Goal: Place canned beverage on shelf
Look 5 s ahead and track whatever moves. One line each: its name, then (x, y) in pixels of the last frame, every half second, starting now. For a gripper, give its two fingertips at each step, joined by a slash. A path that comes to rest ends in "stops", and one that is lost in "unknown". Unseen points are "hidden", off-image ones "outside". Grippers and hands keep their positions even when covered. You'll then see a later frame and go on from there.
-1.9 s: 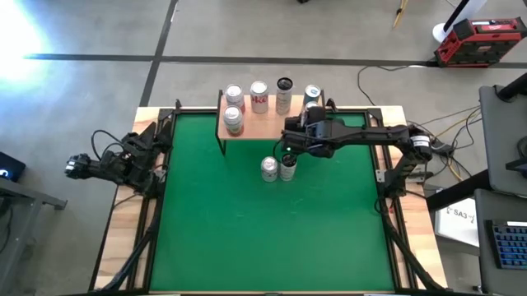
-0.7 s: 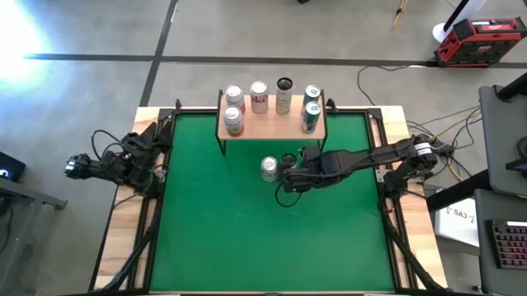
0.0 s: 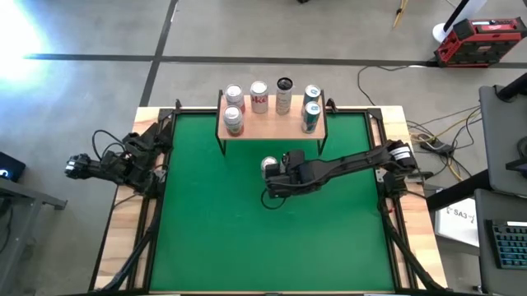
tall silver can with black lid: (288, 167) (288, 167) (289, 167) (288, 161) (289, 143) (289, 126) (288, 119) (286, 115) stops
robot's right gripper: (275, 167)/(295, 166) (277, 161)/(295, 162) (281, 162)/(295, 163) (279, 155)/(293, 156) (279, 135)/(294, 134) (281, 118)/(296, 118) (280, 111)/(295, 112) (279, 108)/(294, 109) stops

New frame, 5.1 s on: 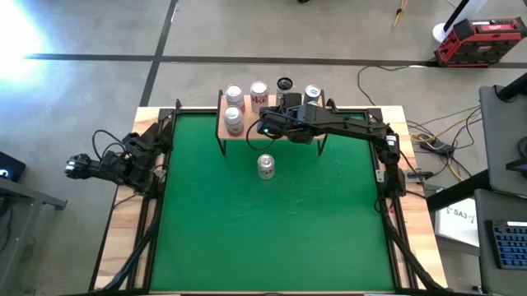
robot's right gripper: (278, 107)/(294, 108) (275, 107)/(295, 108) (273, 128)/(294, 126) (264, 169)/(284, 166) (259, 185)/(278, 179) (260, 190)/(277, 180) (255, 190)/(270, 179) (259, 178)/(274, 168) (256, 172)/(272, 162) (249, 166)/(265, 158) (253, 166)/(266, 162)

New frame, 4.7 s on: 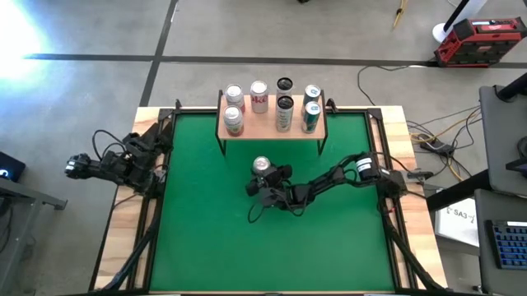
short silver soda can: (262, 169) (262, 167) (259, 156) (259, 136) (258, 128) (257, 124) stops
robot's right gripper: (250, 167)/(265, 161) (254, 164)/(267, 160) (247, 152)/(263, 147) (249, 131)/(264, 126) (248, 121)/(264, 116) (249, 117)/(264, 112) (247, 116)/(263, 111) (248, 116)/(266, 111) (249, 123)/(269, 118) (247, 139)/(268, 133) (253, 173)/(273, 163)

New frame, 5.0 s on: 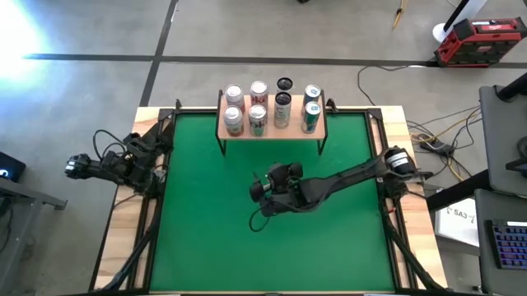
robot's right gripper: (253, 173)/(273, 163) (283, 171)/(301, 155) (300, 175)/(308, 155) (323, 177)/(326, 155) (331, 180)/(333, 157) (336, 183)/(337, 160) (335, 187)/(335, 164) stops

